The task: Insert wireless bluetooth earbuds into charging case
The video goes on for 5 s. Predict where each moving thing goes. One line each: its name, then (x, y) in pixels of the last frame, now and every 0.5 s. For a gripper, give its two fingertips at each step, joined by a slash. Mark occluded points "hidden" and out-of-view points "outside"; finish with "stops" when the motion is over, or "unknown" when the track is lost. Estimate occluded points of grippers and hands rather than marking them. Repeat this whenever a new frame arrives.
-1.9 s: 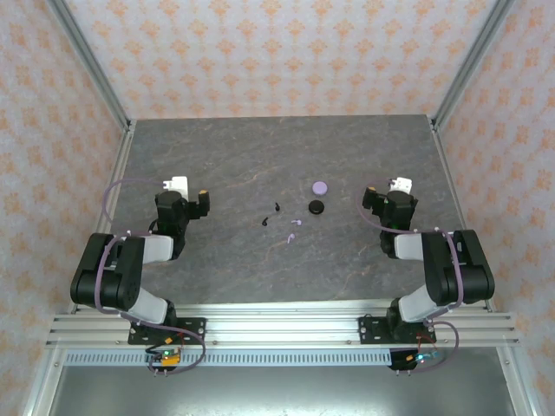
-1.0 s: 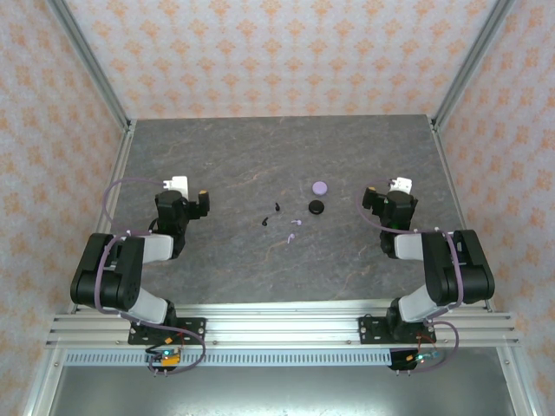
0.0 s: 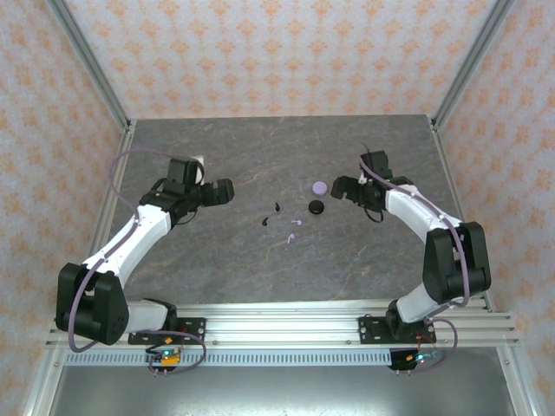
black charging case: (317, 207) (317, 207) (317, 207) (314, 206) (302, 198) (296, 198) stops
left gripper: (229, 185)/(229, 190) (230, 193)/(230, 198) (231, 195)/(231, 199) (231, 195)/(231, 199) (237, 196)/(237, 200) (245, 202)/(245, 206) (264, 192)/(264, 198) (282, 182)/(282, 190) (288, 182)/(289, 189) (291, 183)/(293, 191) (293, 185)/(297, 193)
right gripper: (337, 185)/(335, 194) (316, 193)/(315, 204) (309, 196)/(308, 208) (308, 197)/(309, 207) (297, 192)/(298, 201) (290, 191)/(294, 200) (296, 189)/(296, 197) (301, 188)/(299, 195) stops

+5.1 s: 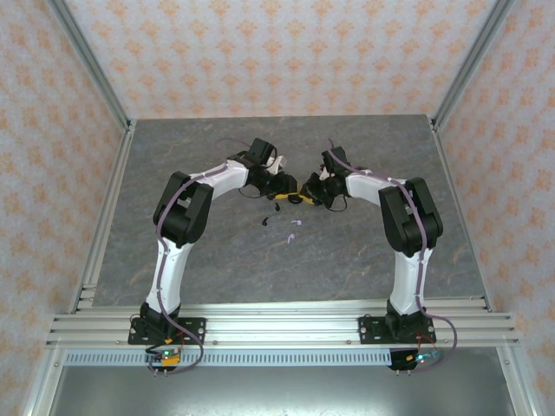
black charging case: (296, 198) (296, 197) (296, 197) (296, 197) (294, 199) (295, 198) (294, 199) (295, 198) (294, 201) (287, 186) (283, 159)
left gripper: (294, 185)/(297, 193) (293, 185)/(297, 194) (293, 185)/(297, 194) (292, 185)/(297, 194) (289, 189)/(294, 196) (290, 190)/(294, 197) (290, 190)/(294, 197) (290, 190)/(295, 197) (295, 192)/(298, 200) (287, 179)/(290, 185) (285, 158)/(286, 159)
right gripper: (303, 188)/(299, 195) (303, 188)/(299, 195) (303, 187)/(300, 194) (304, 187)/(300, 194) (307, 188)/(304, 196) (305, 186)/(303, 192) (304, 191)/(301, 197) (303, 190)/(300, 196) (304, 191)/(301, 198) (314, 178)/(312, 183) (310, 156)/(308, 156)

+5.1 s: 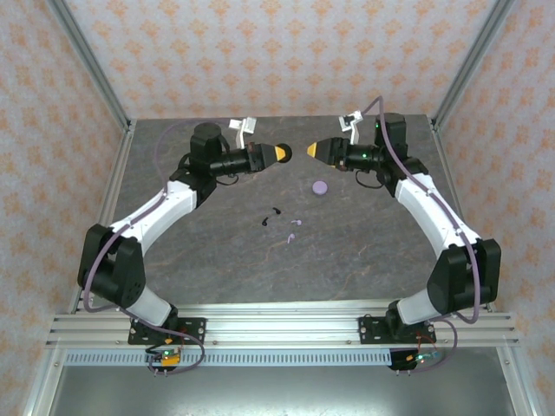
black charging case: (283, 153) (291, 164) (291, 166) (290, 163) (289, 158) (289, 154) (290, 155) (290, 159) (291, 174) (294, 182) (296, 184)
left gripper: (284, 154)/(285, 153) (293, 165)/(294, 165) (292, 167)/(293, 168) (293, 164)/(294, 165) (291, 159)/(292, 160) (291, 157)/(292, 157) (292, 158)/(294, 159) (294, 160)/(296, 162) (288, 172)/(295, 179) (286, 177)/(297, 187) (289, 179)/(300, 190)
right gripper: (309, 152)/(307, 151) (295, 161)/(294, 160) (294, 164)/(293, 163) (293, 160)/(292, 159) (293, 155)/(292, 155) (294, 153)/(293, 152) (294, 154)/(293, 153) (295, 157)/(294, 156) (303, 168)/(302, 166) (308, 181)/(307, 180) (305, 186)/(304, 185)

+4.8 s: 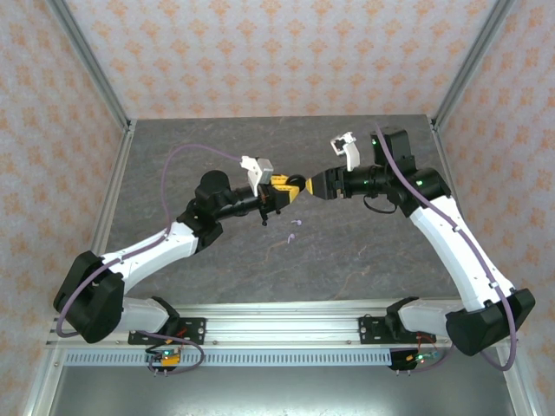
black charging case: (296, 184) (297, 185) (299, 187) (294, 184) (284, 185) (277, 184) stops
black earbud: (277, 211) (277, 211) hidden hidden (277, 211) (277, 211) (277, 211) (277, 211) (283, 211) (290, 210) (290, 208)
left gripper: (288, 179)/(299, 189) (290, 179)/(301, 191) (291, 184)/(303, 196) (285, 180)/(297, 192) (275, 181)/(288, 193) (266, 181)/(280, 192) stops
right gripper: (307, 185)/(306, 185) (301, 186)/(300, 185) (304, 179)/(304, 178) (316, 169)/(315, 166) (297, 185)/(297, 191) (280, 198)/(282, 205) (277, 202)/(279, 210) (276, 207)/(277, 213) (281, 206)/(282, 211) (289, 205)/(290, 208) (289, 203)/(290, 206)

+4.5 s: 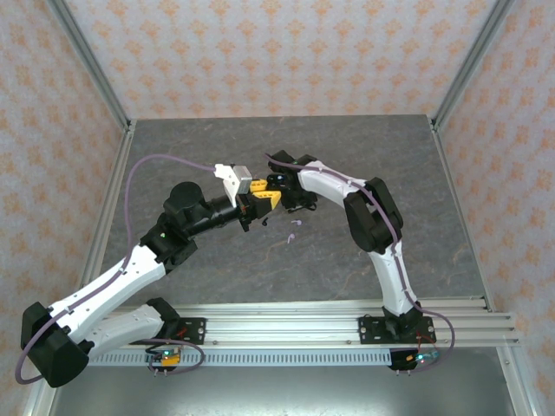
black earbud: (290, 210) (290, 208) (290, 206) (290, 205) (290, 205) (290, 206) (292, 206) (307, 207) (312, 195) (312, 179) (307, 163)
right gripper: (289, 205)/(290, 208) (289, 203)/(290, 206) (289, 201)/(291, 205) (289, 200)/(291, 204) (289, 200)/(290, 204) (289, 201)/(290, 205) (290, 201)/(292, 205) (305, 201)/(307, 205) (311, 189)/(312, 192) (312, 174)/(312, 175) (308, 159)/(306, 157)

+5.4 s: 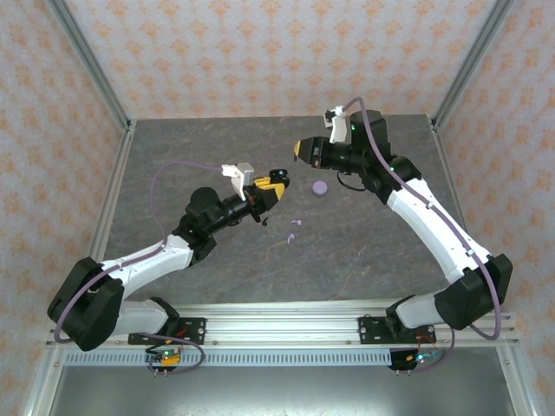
black charging case: (279, 179) (280, 175) (281, 171) (280, 170) (280, 169) (279, 169) (278, 170) (274, 175) (269, 177) (265, 178) (263, 179)
black earbud: (296, 158) (289, 161) (283, 164) (283, 164) (283, 165) (282, 166) (281, 169) (278, 175) (273, 177) (269, 179) (267, 180)
left gripper: (271, 179)/(284, 185) (272, 175)/(285, 180) (272, 171)/(286, 176) (271, 170)/(285, 175) (270, 169)/(285, 173) (270, 168)/(285, 173) (269, 169)/(284, 175) (265, 174)/(279, 180) (259, 175)/(274, 183) (256, 175)/(271, 184) (254, 177)/(269, 185)
right gripper: (296, 153)/(294, 152) (288, 156)/(287, 154) (283, 159)/(281, 156) (282, 159)/(280, 157) (282, 161)/(281, 158) (281, 163)/(279, 161) (285, 165)/(283, 163) (300, 165)/(299, 165) (287, 181)/(287, 186) (269, 196)/(271, 203) (264, 208)/(266, 215)

